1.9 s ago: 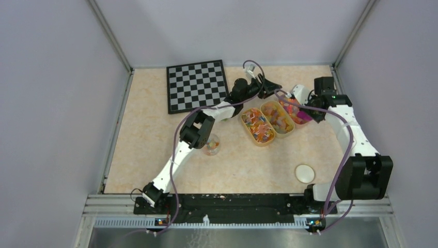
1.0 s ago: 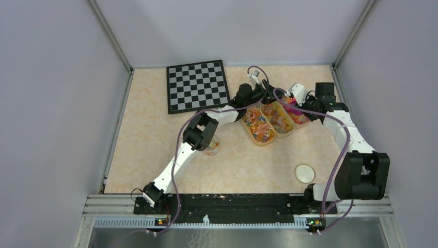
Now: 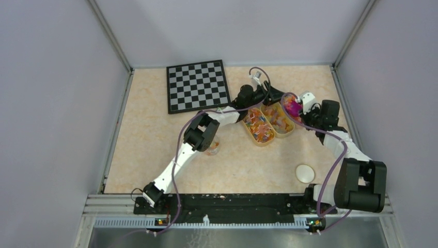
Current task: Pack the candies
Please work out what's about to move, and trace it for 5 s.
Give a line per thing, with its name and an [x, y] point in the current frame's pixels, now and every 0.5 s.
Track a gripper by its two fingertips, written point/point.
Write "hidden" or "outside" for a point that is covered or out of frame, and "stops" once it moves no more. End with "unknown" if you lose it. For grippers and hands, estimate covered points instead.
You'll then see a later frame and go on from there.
magenta plastic scoop: [297, 110] [297, 110] [299, 111] [301, 112] [302, 111] [303, 109] [303, 103] [303, 97] [288, 99] [262, 107] [248, 118]
robot's left gripper: [283, 97]/[286, 94] [283, 97]/[286, 94] [283, 98]/[287, 94] [284, 97]/[287, 94] [284, 94]/[287, 91] [277, 89]/[281, 87] [274, 87]/[279, 86] [267, 86]/[274, 85] [230, 70]/[241, 70] [191, 72]/[208, 75] [158, 104]/[179, 106]
robot's right gripper: [303, 119]/[306, 117] [300, 118]/[303, 116] [302, 119]/[306, 117] [303, 120]/[306, 119] [306, 119]/[309, 118] [307, 117]/[310, 116] [309, 113]/[312, 112] [310, 109]/[313, 108] [295, 111]/[299, 109] [274, 118]/[277, 116] [258, 127]/[261, 124]

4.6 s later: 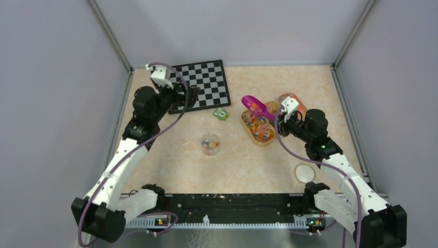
magenta plastic scoop: [259, 108] [243, 122] [228, 137] [225, 144] [227, 143] stops
robot's left gripper: [180, 84]/[198, 87] [154, 108]/[175, 109] [149, 110]/[171, 111] [146, 111]/[169, 111] [145, 111]/[168, 111] stops
robot's right gripper: [270, 120]/[273, 117] [251, 132]/[254, 129] [238, 144]/[239, 140] [239, 149]/[240, 145] [240, 146]/[242, 142] stops

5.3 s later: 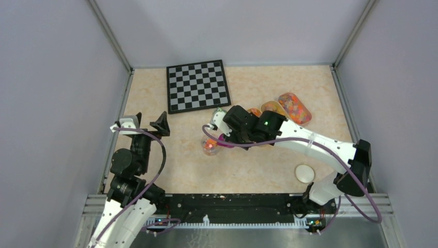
magenta plastic scoop: [230, 143] [255, 129] [270, 128] [270, 128] [267, 129] [264, 129] stops
robot's left gripper: [141, 113]/[164, 111] [150, 110]/[172, 111] [169, 110]/[189, 113] [215, 98]/[217, 97] [235, 99]/[235, 99] [242, 108]/[242, 108] [242, 111]/[243, 111] [244, 113]/[244, 112] [245, 115]/[245, 115] stops
robot's right gripper: [240, 143]/[241, 139] [265, 132]/[268, 128] [277, 130]/[279, 127] [274, 129]/[277, 126] [269, 131]/[271, 129] [269, 135]/[272, 132] [270, 137]/[273, 135] [269, 138]/[272, 136] [270, 139]/[273, 137] stops

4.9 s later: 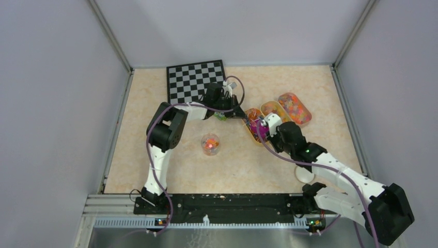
magenta plastic scoop: [264, 132] [264, 132] [264, 130] [265, 130] [265, 133] [272, 134] [274, 136] [269, 134] [267, 132] [268, 130] [270, 129]
robot's left gripper: [247, 116]/[247, 116] [249, 109]/[250, 108] [242, 105]/[243, 104] [243, 110]/[244, 110] stops
robot's right gripper: [272, 140]/[275, 138] [274, 141]/[277, 139] [273, 140]/[276, 138] [275, 139]/[278, 137] [276, 138]/[278, 135] [281, 137]/[283, 134] [281, 138]/[283, 135] [275, 138]/[278, 135] [276, 139]/[279, 137] [276, 140]/[279, 138] [281, 142]/[284, 139]

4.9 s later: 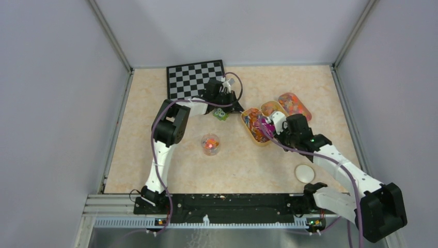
magenta plastic scoop: [270, 129] [271, 129] [268, 125] [266, 123] [261, 123] [239, 127] [230, 137] [232, 145] stops
robot's left gripper: [244, 112]/[245, 111] [244, 112]/[245, 111] [245, 109]/[246, 109] [243, 100]/[246, 100] [212, 68]/[225, 68] [170, 100]/[190, 104] [149, 108]/[172, 111] [146, 110]/[169, 112] stops
robot's right gripper: [280, 142]/[283, 139] [282, 142]/[285, 140] [281, 139]/[284, 136] [278, 138]/[281, 135] [274, 136]/[277, 133] [252, 139]/[254, 136] [243, 146]/[245, 142] [244, 152]/[246, 149] [243, 151]/[245, 147] stops

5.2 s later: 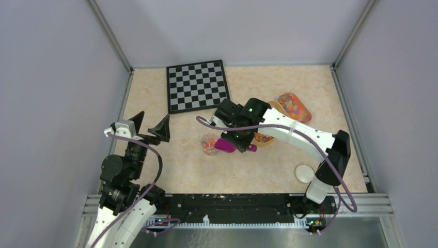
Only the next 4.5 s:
magenta plastic scoop: [231, 146] [237, 146] [241, 132] [251, 86] [251, 84] [251, 85] stops
robot's right gripper: [242, 150]/[244, 146] [247, 149]/[250, 146] [252, 141]/[255, 138] [256, 98]/[259, 97] [249, 90]/[253, 90] [251, 94]/[254, 95] [249, 95]/[254, 97] [249, 89]/[256, 91] [267, 97]/[274, 101] [290, 142]/[295, 146]

